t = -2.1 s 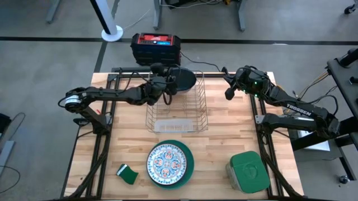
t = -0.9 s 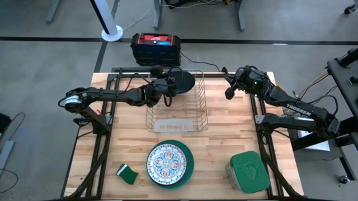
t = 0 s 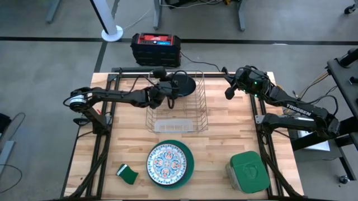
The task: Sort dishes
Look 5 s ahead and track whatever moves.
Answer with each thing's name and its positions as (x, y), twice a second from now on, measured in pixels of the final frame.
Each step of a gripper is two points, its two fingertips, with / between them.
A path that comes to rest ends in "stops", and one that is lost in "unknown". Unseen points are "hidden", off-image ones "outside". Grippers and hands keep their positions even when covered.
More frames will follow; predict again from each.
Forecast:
robot's left gripper: (172, 73)/(172, 73) (172, 75)/(172, 75) (170, 75)/(170, 75) (170, 74)/(171, 77) (168, 72)/(171, 78) (167, 71)/(171, 77) (168, 69)/(171, 77) (171, 70)/(174, 78) (175, 68)/(178, 77) (177, 71)/(178, 80) (177, 71)/(179, 82)

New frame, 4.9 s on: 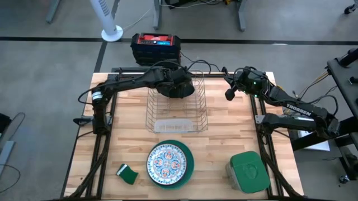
dark teal plate: (178, 89) (177, 91) (175, 95) (174, 109) stops
robot's left gripper: (176, 70)/(177, 80) (175, 69)/(176, 80) (172, 66)/(174, 76) (173, 69)/(175, 79) (174, 91)/(174, 99) (167, 94)/(168, 101) (167, 98)/(168, 105) (167, 100)/(169, 106) (167, 96)/(170, 102) (164, 97)/(167, 104) (162, 99)/(165, 105)

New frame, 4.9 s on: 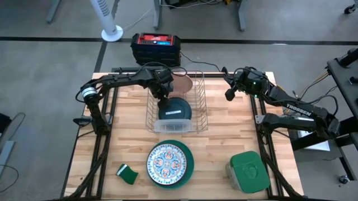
robot's left gripper: (163, 98)/(166, 104) (165, 100)/(167, 106) (165, 97)/(168, 104) (166, 98)/(168, 105) (166, 101)/(167, 105) (167, 101)/(168, 104) (169, 97)/(170, 101) (169, 97)/(171, 100) (169, 94)/(170, 98) (164, 104)/(164, 107) (164, 106)/(165, 110)
robot's right gripper: (224, 78)/(224, 78) (224, 78)/(224, 78) (224, 78)/(224, 78) (224, 78)/(224, 78) (215, 84)/(215, 84) (199, 87)/(199, 87) (193, 94)/(193, 94) (191, 98)/(191, 96) (189, 104)/(189, 100) stops

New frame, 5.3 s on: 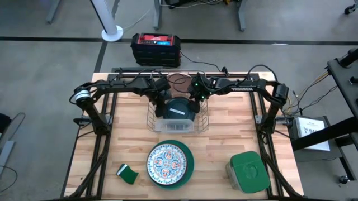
dark teal plate: (179, 111) (178, 111) (178, 111) (178, 111) (178, 112) (182, 111) (185, 110) (186, 110) stops
robot's right gripper: (188, 104)/(190, 98) (187, 106)/(190, 100) (187, 108)/(189, 102) (187, 108)/(189, 103) (189, 104)/(189, 104) (191, 104)/(193, 100) (193, 105)/(196, 98) (195, 106)/(197, 98) (194, 106)/(196, 99) (193, 104)/(194, 98) (195, 102)/(195, 100)

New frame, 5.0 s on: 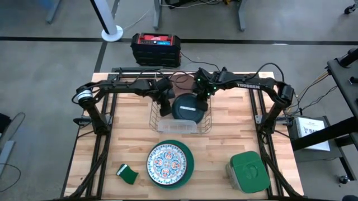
robot's left gripper: (170, 104)/(171, 108) (167, 103)/(168, 106) (172, 103)/(172, 107) (172, 100)/(173, 103) (171, 96)/(173, 101) (171, 96)/(175, 102) (172, 97)/(176, 103) (174, 99)/(177, 105) stops
robot's right gripper: (195, 102)/(195, 100) (198, 96)/(199, 93) (205, 96)/(206, 93) (202, 96)/(202, 96) (202, 96)/(202, 96) (202, 96)/(202, 96) (202, 96)/(202, 96) (201, 96)/(201, 96) (197, 96)/(198, 94) (196, 101)/(196, 95) (196, 100)/(198, 92)

